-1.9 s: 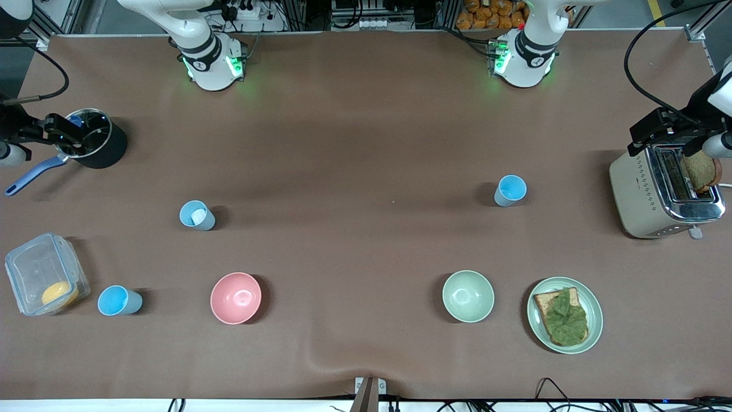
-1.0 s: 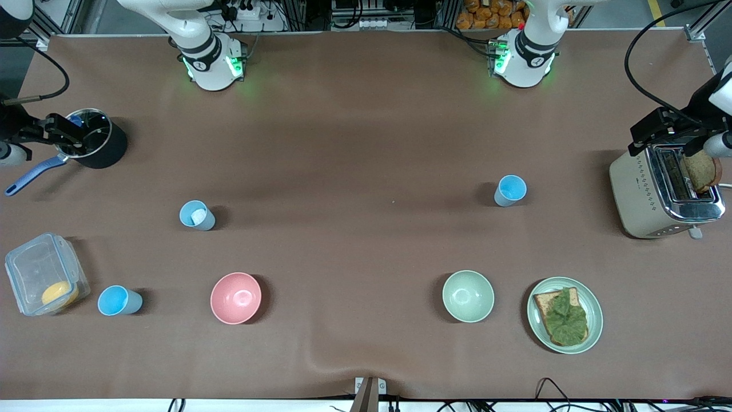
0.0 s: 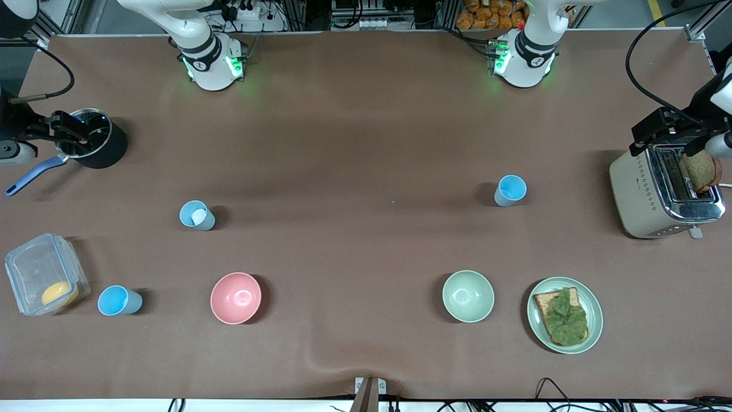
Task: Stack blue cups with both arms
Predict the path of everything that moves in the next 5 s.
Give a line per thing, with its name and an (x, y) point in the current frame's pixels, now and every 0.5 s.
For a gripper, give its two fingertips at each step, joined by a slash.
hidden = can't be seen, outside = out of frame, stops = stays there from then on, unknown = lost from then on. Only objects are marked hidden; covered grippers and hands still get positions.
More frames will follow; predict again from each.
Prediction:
pale blue cup: (197, 215) (197, 215) (197, 215) (197, 215) (197, 215) (197, 215) (197, 215) (204, 214) (259, 204) (332, 193) (353, 192)
robot's left gripper: (634, 152)/(684, 152) (639, 153)/(690, 152) (636, 162)/(686, 161) (626, 172)/(676, 172) (614, 192)/(660, 192) (619, 175)/(667, 175) (611, 162)/(659, 163) stops
robot's right gripper: (38, 152)/(87, 147) (41, 152)/(90, 147) (42, 152)/(91, 146) (51, 150)/(99, 144) (113, 189)/(151, 181) (143, 217)/(177, 211) (172, 220)/(192, 216) (190, 217)/(191, 217) (249, 205)/(250, 205) (326, 189)/(327, 189) (344, 191)/(356, 193)

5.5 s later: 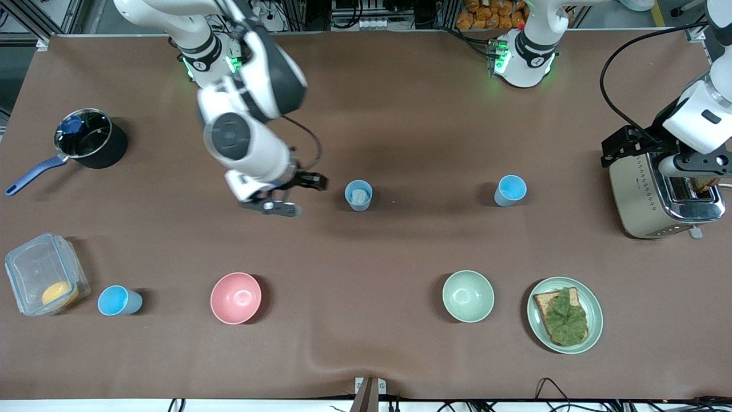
robot's left gripper: (605, 164)/(652, 165) (608, 167)/(653, 167) (588, 180)/(630, 181) (535, 191)/(574, 196) (501, 196)/(536, 201) (485, 191)/(517, 195) (481, 187)/(511, 190) (480, 187)/(509, 190) (487, 189)/(502, 191) (506, 192)/(507, 192) (502, 194)/(503, 194)
robot's right gripper: (288, 181)/(321, 187) (187, 181)/(225, 184) (114, 173)/(153, 175) (42, 155)/(90, 156) (40, 168)/(87, 170) (46, 162)/(92, 164) stops

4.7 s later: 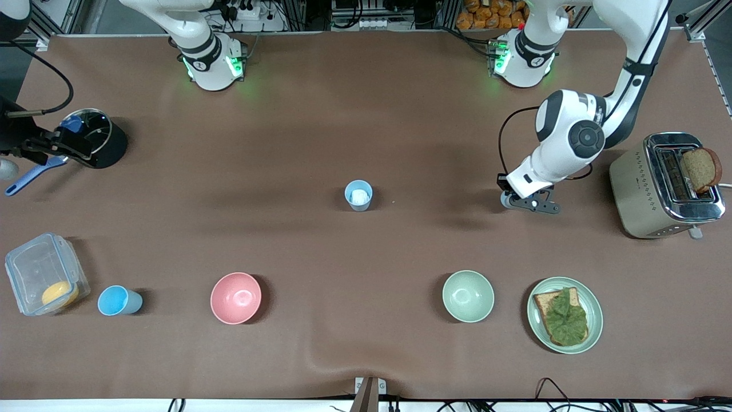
bright blue cup: (516, 193) (499, 199) (461, 196) (415, 188) (384, 184) (366, 186) (362, 188) stops
robot's left gripper: (507, 193)/(508, 193) (491, 194)/(492, 194) (448, 189)/(449, 190) (404, 179)/(405, 179) (367, 180)/(368, 181) (352, 183)/(353, 183) (346, 183)/(347, 183) (347, 184)/(348, 184) (346, 184)/(348, 184) (341, 184)/(354, 185) (340, 190)/(365, 191)

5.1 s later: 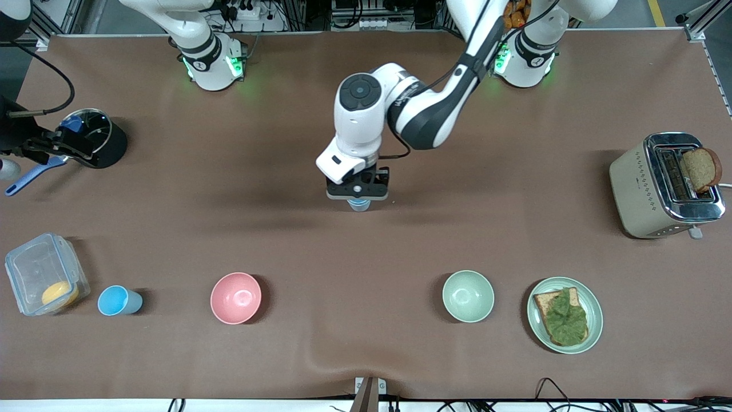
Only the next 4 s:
robot's left gripper: (341, 191)/(370, 192) (374, 190)/(411, 187) (438, 162)/(477, 161) (501, 137)/(543, 135) (559, 135)/(602, 138) (575, 134)/(619, 137) (581, 135)/(625, 137) (593, 138)/(638, 138) (595, 139)/(639, 139)

